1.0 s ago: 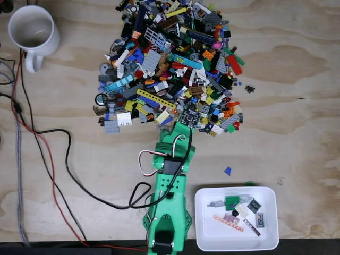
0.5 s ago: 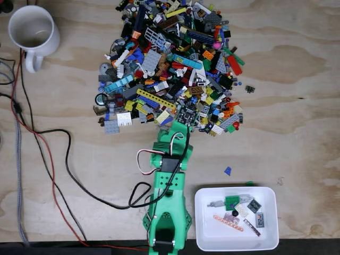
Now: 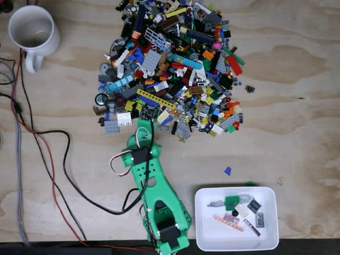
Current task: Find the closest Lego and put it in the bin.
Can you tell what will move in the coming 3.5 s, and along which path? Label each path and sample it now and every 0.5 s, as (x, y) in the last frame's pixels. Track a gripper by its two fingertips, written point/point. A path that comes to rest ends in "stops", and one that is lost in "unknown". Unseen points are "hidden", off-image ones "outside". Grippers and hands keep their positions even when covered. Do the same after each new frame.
gripper: (147, 147)/(142, 157) (126, 141)/(120, 155) (121, 137)/(118, 152) (123, 132)/(122, 144) (120, 129)/(120, 139) (124, 126)/(122, 136) (195, 131)/(187, 139) (239, 198)/(227, 200)

